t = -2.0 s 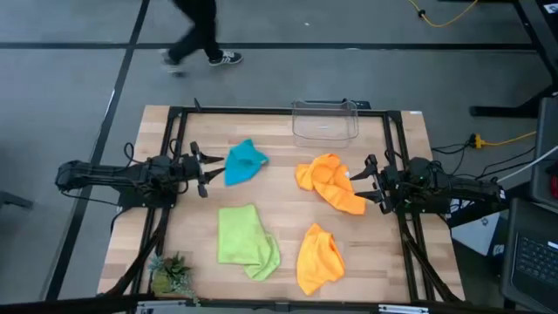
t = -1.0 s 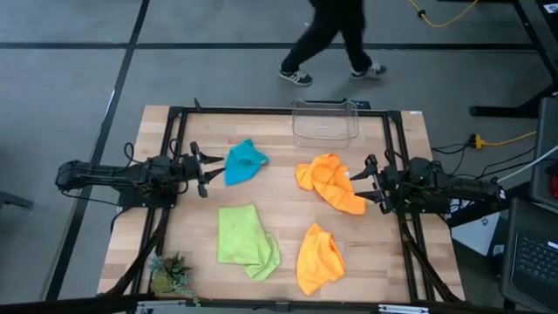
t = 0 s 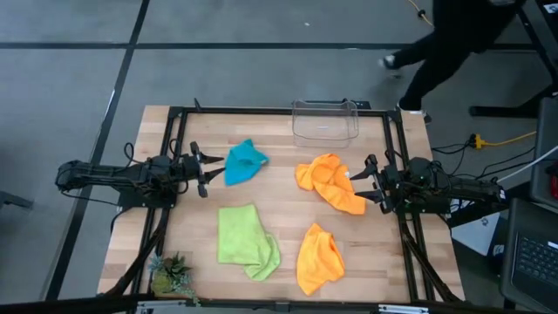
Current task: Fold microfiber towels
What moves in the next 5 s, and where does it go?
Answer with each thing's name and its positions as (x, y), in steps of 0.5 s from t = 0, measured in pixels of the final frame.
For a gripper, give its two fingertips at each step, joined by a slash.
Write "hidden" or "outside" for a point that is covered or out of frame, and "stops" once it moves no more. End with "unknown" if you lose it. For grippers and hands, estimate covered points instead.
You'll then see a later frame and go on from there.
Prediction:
orange microfiber towel: (330, 183) (330, 183) (330, 183) (330, 183) (330, 183) (330, 183) (330, 183) (330, 183) (330, 183) (322, 176) (301, 169)
robot's left gripper: (225, 160)/(227, 169) (225, 160)/(227, 169) (225, 160)/(227, 169) (225, 161)/(226, 168) (225, 160)/(226, 167) (225, 160)/(226, 167) (225, 160)/(226, 168) (225, 160)/(226, 168) (225, 160)/(226, 166) (218, 149)/(219, 156) (251, 147)/(253, 155)
robot's right gripper: (355, 194)/(350, 180) (353, 190)/(350, 176) (349, 174)/(349, 163) (346, 168)/(349, 158) (339, 174)/(343, 163) (332, 174)/(334, 162) (329, 170)/(332, 158) (331, 165)/(335, 153) (331, 163)/(332, 162) (304, 153)/(304, 152) (295, 140)/(295, 140)

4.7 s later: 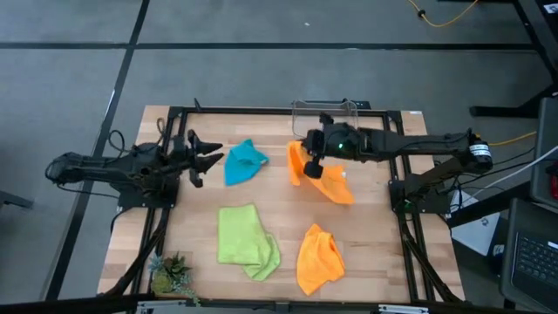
orange microfiber towel: (319, 173) (289, 166) (294, 179) (296, 190) (298, 201) (300, 204) (301, 207) (301, 206) (300, 202) (297, 173) (297, 161)
robot's left gripper: (225, 146)/(226, 154) (269, 155)/(270, 164) (289, 156)/(292, 165) (287, 159)/(289, 168) (294, 170)/(295, 180) (300, 185)/(299, 195) (303, 187)/(302, 197) (303, 187)/(303, 193) (295, 177)/(295, 177) (278, 142)/(278, 142) (275, 111)/(275, 111)
robot's right gripper: (296, 142)/(296, 141) (296, 136)/(296, 136) (292, 161)/(292, 161) (308, 179)/(308, 179) (309, 187)/(309, 187) (315, 207)/(315, 207) (313, 205)/(313, 205) (314, 206)/(314, 206) (318, 201)/(318, 201) (321, 154)/(321, 154) (335, 115)/(335, 115)

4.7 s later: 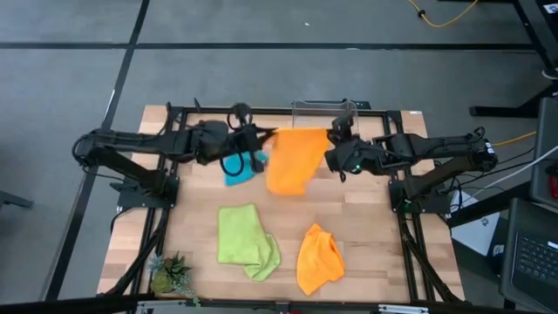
orange microfiber towel: (296, 159) (298, 162) (302, 172) (309, 201) (310, 201) (311, 200) (312, 198) (314, 196) stops
robot's left gripper: (277, 127)/(277, 127) (278, 124)/(278, 124) (280, 170)/(280, 170) (287, 210)/(287, 210) (295, 185)/(295, 185) (298, 175)/(298, 177) (294, 168)/(294, 174) (276, 198)/(275, 204) (277, 200)/(276, 206) (278, 204)/(276, 210) (277, 208)/(275, 214)
robot's right gripper: (330, 129)/(330, 129) (337, 114)/(337, 114) (333, 173)/(333, 173) (338, 211)/(338, 211) (344, 189)/(344, 189) (348, 186)/(348, 182) (353, 193)/(354, 182) (348, 214)/(349, 203) (344, 231)/(344, 219) stops

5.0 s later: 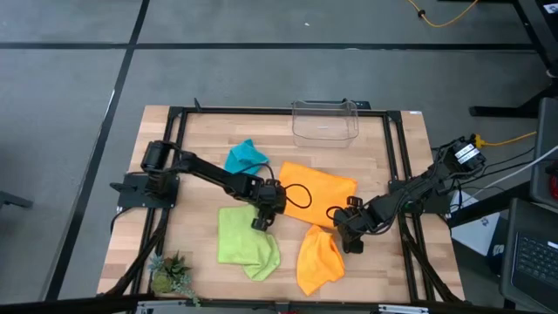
orange microfiber towel: (316, 194) (316, 194) (316, 194) (316, 194) (315, 194) (314, 192) (311, 201) (308, 213) (307, 211) (304, 211) (299, 191)
robot's left gripper: (277, 208)/(275, 214) (280, 208)/(278, 214) (282, 203)/(279, 216) (280, 201)/(278, 213) (277, 203)/(276, 211) (277, 207)/(277, 207) (280, 193)/(280, 193) (277, 195)/(277, 195) (274, 193)/(274, 193) (281, 195)/(281, 195) (275, 163)/(275, 163)
robot's right gripper: (343, 232)/(344, 222) (343, 231)/(344, 223) (343, 231)/(344, 223) (343, 232)/(343, 223) (343, 230)/(344, 222) (342, 225)/(343, 225) (341, 208)/(341, 208) (342, 211)/(342, 211) (348, 210)/(348, 210) (347, 201)/(347, 200) (336, 170)/(336, 170)

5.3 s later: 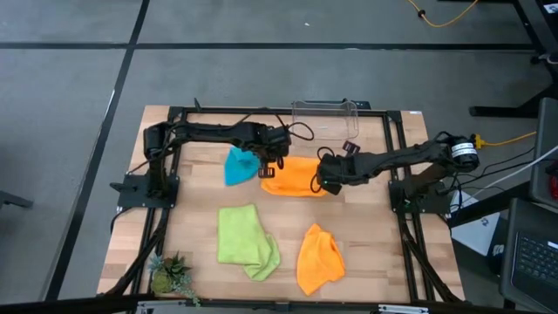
orange microfiber towel: (296, 176) (297, 184) (301, 193) (303, 195) stops
orange microfiber towel: (319, 259) (319, 259) (319, 259) (319, 259) (319, 259) (319, 259) (319, 259) (319, 259) (319, 259) (319, 259) (301, 255)
robot's left gripper: (274, 159)/(274, 159) (273, 181)/(273, 181) (264, 197)/(264, 197) (263, 198)/(262, 204) (264, 190)/(264, 201) (249, 169)/(250, 180) (244, 152)/(248, 162) (242, 153)/(246, 164) (297, 203)/(296, 214) (320, 246)/(316, 257) (291, 243)/(289, 253)
robot's right gripper: (335, 163)/(335, 163) (335, 185)/(335, 185) (335, 206)/(335, 206) (337, 213)/(339, 207) (338, 217)/(341, 206) (313, 204)/(317, 194) (300, 191)/(307, 185) (299, 190)/(306, 183) (329, 189)/(334, 181) (344, 176)/(349, 168) (340, 185)/(345, 176)

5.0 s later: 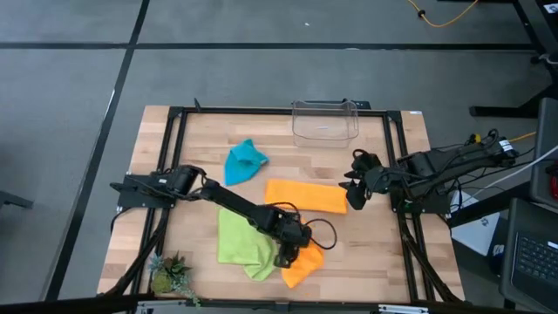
orange microfiber towel: (305, 195) (305, 195) (305, 195) (305, 195) (305, 195) (305, 201) (303, 217) (305, 225) (311, 222) (312, 222) (307, 222)
orange microfiber towel: (301, 255) (243, 235) (232, 217) stops
green microfiber towel: (247, 242) (201, 229) (192, 219) stops
robot's left gripper: (291, 243)/(289, 253) (240, 222)/(238, 230) (226, 195)/(225, 202) (263, 187)/(264, 193) (269, 180)/(270, 186) stops
robot's right gripper: (340, 185)/(345, 176) (339, 187)/(344, 178) (338, 187)/(344, 178) (320, 194)/(326, 184) (289, 191)/(297, 185) (296, 195)/(304, 189) (292, 222)/(293, 212) (306, 226)/(304, 215) (308, 210)/(315, 202) (302, 219)/(309, 211) (302, 223)/(308, 214)

